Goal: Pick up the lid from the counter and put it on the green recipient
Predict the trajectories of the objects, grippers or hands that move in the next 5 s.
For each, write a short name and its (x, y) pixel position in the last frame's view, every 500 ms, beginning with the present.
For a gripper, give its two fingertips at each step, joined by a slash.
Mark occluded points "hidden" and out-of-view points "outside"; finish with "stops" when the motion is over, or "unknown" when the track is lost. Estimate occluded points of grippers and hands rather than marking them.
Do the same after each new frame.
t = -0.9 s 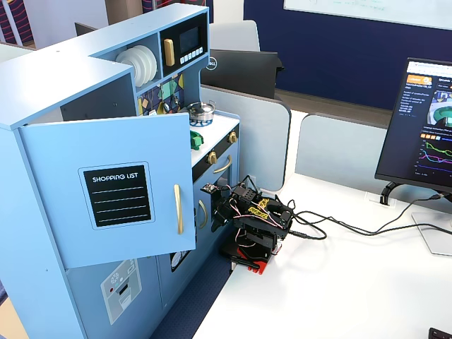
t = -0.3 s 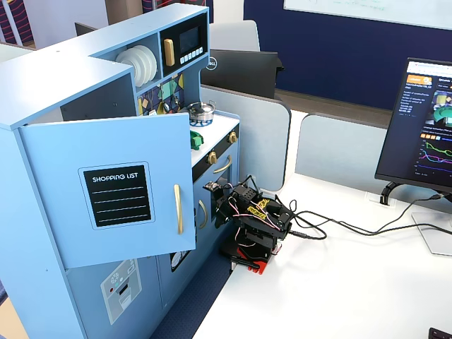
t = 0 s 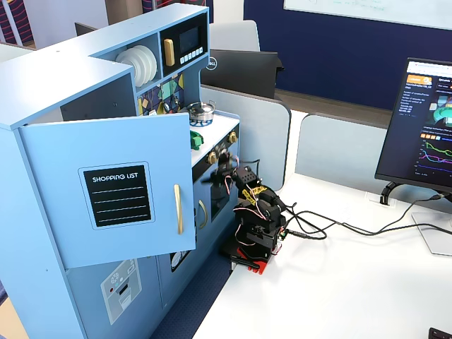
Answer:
green container: (192, 139) (192, 139) (192, 139) (192, 139) (192, 139) (191, 139) (188, 139) (188, 121) hidden hidden hidden
black robot gripper: (201, 182)/(203, 181) (194, 152)/(196, 150) (191, 153)/(193, 152) (185, 149)/(190, 144) (180, 144)/(187, 137) (178, 143)/(184, 137) (177, 141)/(181, 138) (177, 125)/(180, 122) (173, 129)/(177, 127) (170, 134)/(173, 131) (170, 134)/(173, 131)

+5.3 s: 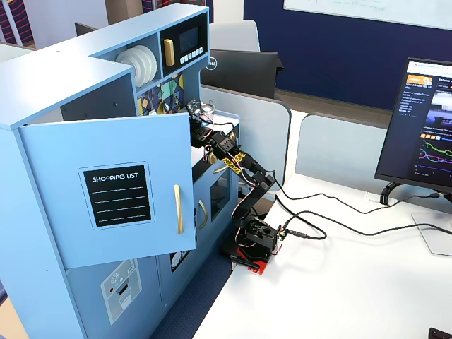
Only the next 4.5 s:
black robot gripper: (172, 132)/(175, 129) (170, 133)/(174, 131) (167, 138)/(172, 133) (168, 138)/(174, 131) (170, 136)/(177, 129) (181, 147)/(187, 137) (194, 184)/(197, 179) (206, 216)/(208, 214) (211, 230)/(213, 228) (212, 232)/(213, 230)

